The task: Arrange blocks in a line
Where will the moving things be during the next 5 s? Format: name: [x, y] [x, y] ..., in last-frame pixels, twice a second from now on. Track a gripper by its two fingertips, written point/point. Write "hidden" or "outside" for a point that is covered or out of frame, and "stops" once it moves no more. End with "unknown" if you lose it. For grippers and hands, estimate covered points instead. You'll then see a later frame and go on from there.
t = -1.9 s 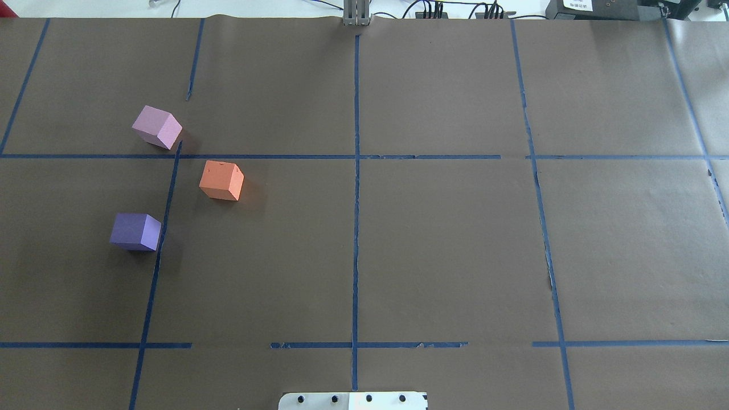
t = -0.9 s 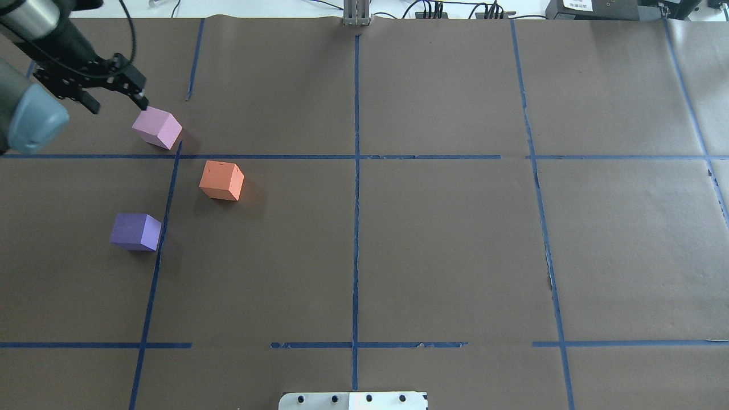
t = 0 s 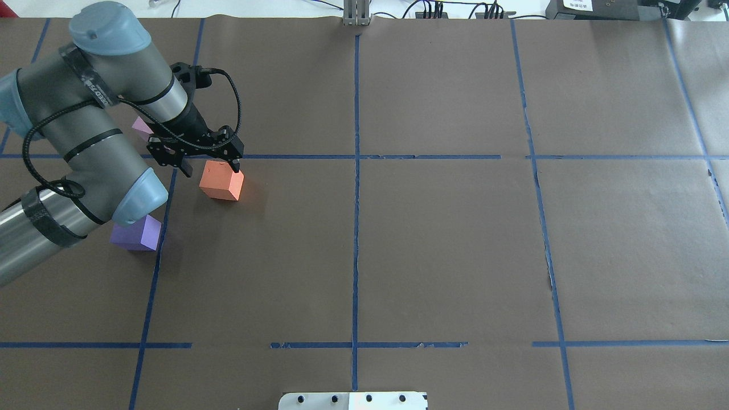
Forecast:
orange block: [221, 180] [221, 180] [221, 180] [221, 180] [221, 180] [199, 171] [147, 149] [95, 128] [83, 127] [106, 142] [134, 162]
robot's left gripper: [193, 175]/[236, 171] [199, 181]/[240, 178] [197, 176]/[239, 173] [198, 175]/[239, 172] [201, 179]/[241, 177] [210, 180]/[236, 179] [171, 141]/[198, 140] [83, 110]/[113, 113] [68, 128]/[96, 129] [92, 137]/[118, 136] [127, 164]/[151, 163]

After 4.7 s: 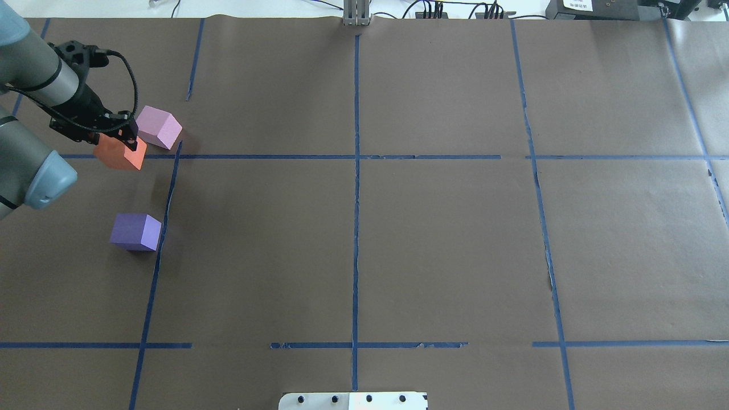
orange block: [121, 150] [140, 169] [141, 176] stops
robot's left gripper: [111, 151]/[136, 151] [131, 168]/[155, 167] [131, 174]/[155, 174] [128, 174]/[158, 174] [124, 170]/[164, 170] [107, 144]/[148, 142] outside/[34, 91] outside outside stops

